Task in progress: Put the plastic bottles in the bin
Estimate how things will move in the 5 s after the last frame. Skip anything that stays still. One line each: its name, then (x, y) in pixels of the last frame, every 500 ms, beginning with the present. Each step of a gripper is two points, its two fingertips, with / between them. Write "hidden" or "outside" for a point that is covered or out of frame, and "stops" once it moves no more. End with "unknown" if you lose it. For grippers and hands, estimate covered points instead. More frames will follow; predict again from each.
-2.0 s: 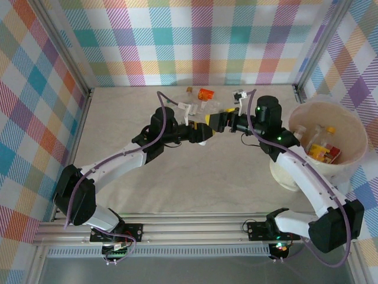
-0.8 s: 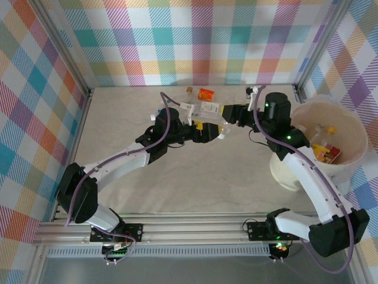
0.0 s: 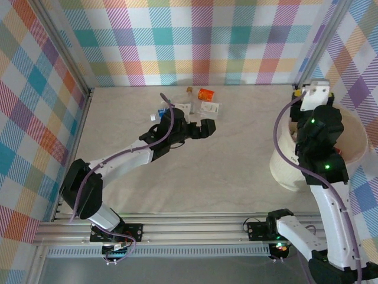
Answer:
square clear bottle with white label: (208, 110) (208, 110) (208, 110) (208, 110) (208, 110) (208, 110) (208, 110) (208, 110) (209, 112) (211, 134) (212, 139)
robot's left gripper: (196, 124)/(213, 123) (198, 124)/(215, 123) (193, 126)/(211, 125) (191, 127)/(209, 125) (178, 128)/(197, 125) (161, 129)/(181, 124) (150, 133)/(169, 125) (149, 135)/(168, 127) (148, 138)/(167, 130) (153, 140)/(171, 132) (156, 140)/(174, 132)
robot's right gripper: (303, 91)/(322, 91) (331, 101)/(346, 107) (317, 103)/(340, 116) (311, 102)/(335, 115) (291, 92)/(313, 102) (228, 93)/(247, 92) (203, 106)/(219, 98) (203, 112)/(213, 99) (205, 117)/(213, 104) (210, 141)/(221, 127) (211, 147)/(223, 134)

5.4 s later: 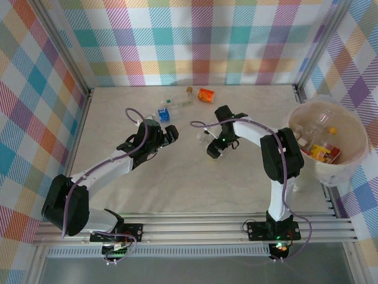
square clear bottle with white label: (213, 143) (218, 132) (249, 101) (312, 96) (346, 109) hidden hidden hidden (331, 151) stops
robot's left gripper: (155, 139)/(173, 131) (166, 136)/(184, 130) (178, 128)/(196, 124) (183, 124)/(200, 120) (186, 124)/(204, 120) (186, 124)/(204, 120) (181, 125)/(200, 120) (166, 124)/(187, 122) (151, 110)/(171, 111) (156, 102)/(173, 108) (164, 113)/(177, 119)
robot's right gripper: (212, 154)/(223, 141) (215, 146)/(225, 135) (235, 112)/(253, 102) (306, 103)/(332, 105) (333, 127)/(359, 137) (333, 127)/(362, 140) (299, 109)/(326, 119) (237, 105)/(256, 102) (220, 106)/(239, 105) (222, 106)/(242, 106) (223, 107)/(243, 106)

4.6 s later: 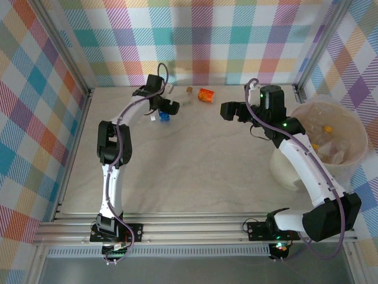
bottle with blue label: (170, 113) (173, 118) (172, 121) (177, 120) (185, 119) (198, 121) (206, 123) (209, 123) (215, 121) (234, 112) hidden
robot's left gripper: (158, 102)/(174, 108) (166, 114)/(178, 121) (168, 122)/(178, 128) (171, 124)/(179, 128) (187, 124)/(196, 127) (202, 122)/(209, 125) (214, 126)/(219, 130) (218, 126)/(222, 131) (216, 124)/(225, 130) (210, 122)/(222, 129) (197, 117)/(213, 122)
robot's right gripper: (223, 107)/(242, 106) (223, 107)/(243, 106) (224, 108)/(243, 107) (225, 111)/(245, 110) (226, 113)/(245, 113) (217, 109)/(232, 108) (212, 109)/(223, 109) (208, 113)/(216, 112) (211, 111)/(217, 111) (227, 101)/(238, 100) (269, 85)/(287, 83)

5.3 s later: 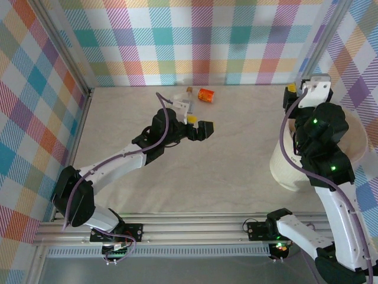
bottle with blue label: hidden (318, 117) (307, 134) stops
robot's left gripper: (197, 119)/(213, 124) (196, 122)/(213, 126) (194, 123)/(212, 127) (189, 126)/(207, 128) (172, 125)/(191, 123) (157, 124)/(176, 119) (150, 112)/(168, 105) (160, 94)/(178, 92) (167, 97)/(183, 99) (173, 110)/(184, 115) (172, 112)/(179, 114)
robot's right gripper: (295, 85)/(316, 85) (313, 101)/(332, 104) (295, 110)/(324, 116) (283, 103)/(311, 107) (232, 101)/(255, 96) (202, 106)/(221, 100) (198, 108)/(217, 103) (199, 110)/(218, 104) (201, 110)/(220, 104) (201, 111)/(220, 105) (203, 112)/(223, 106)

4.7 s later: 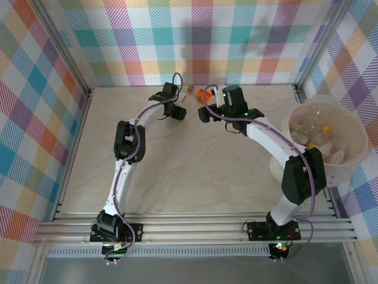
clear bottle with green neck band: (178, 102) (175, 104) (182, 104) (201, 108) (217, 113) (224, 113) (240, 117) (268, 126) (295, 135) hidden hidden
robot's left gripper: (173, 111)/(182, 115) (170, 115)/(177, 117) (173, 119)/(180, 120) (196, 123)/(204, 126) (213, 130)/(220, 136) (216, 129)/(223, 135) (209, 122)/(228, 137) (203, 119)/(223, 131) (202, 118)/(222, 129) (191, 118)/(213, 125) (170, 121)/(193, 121)
robot's right gripper: (202, 111)/(221, 105) (205, 115)/(224, 109) (209, 115)/(229, 113) (220, 104)/(239, 107) (219, 101)/(231, 106) (222, 102)/(229, 104) (241, 95)/(252, 95) (313, 89)/(333, 91) (301, 117)/(322, 117) (295, 109)/(325, 111) (252, 90)/(280, 86)

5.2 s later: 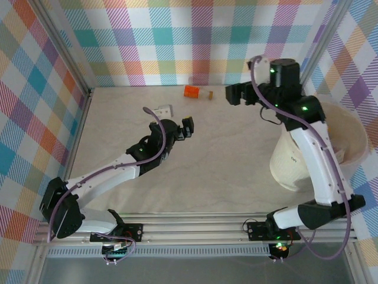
bottle with orange label: (196, 92) (196, 92) (196, 92) (196, 92) (195, 92) (193, 91) (189, 91) (187, 101) (200, 105) (217, 107) (259, 92)
robot's left gripper: (164, 120)/(186, 118) (160, 123)/(181, 119) (159, 126)/(179, 122) (153, 125)/(172, 119) (154, 129)/(172, 123) (155, 129)/(173, 123) (156, 130)/(174, 124) (160, 130)/(178, 124) (159, 127)/(175, 118) (164, 125)/(179, 116) (174, 122)/(189, 114)
robot's right gripper: (229, 88)/(253, 82) (197, 95)/(214, 89) (193, 101)/(209, 92) (196, 98)/(208, 85) (201, 99)/(210, 87) (199, 103)/(204, 94) (198, 102)/(201, 96) (198, 111)/(201, 105) (207, 129)/(211, 123) (226, 126)/(233, 120) (273, 112)/(284, 108)

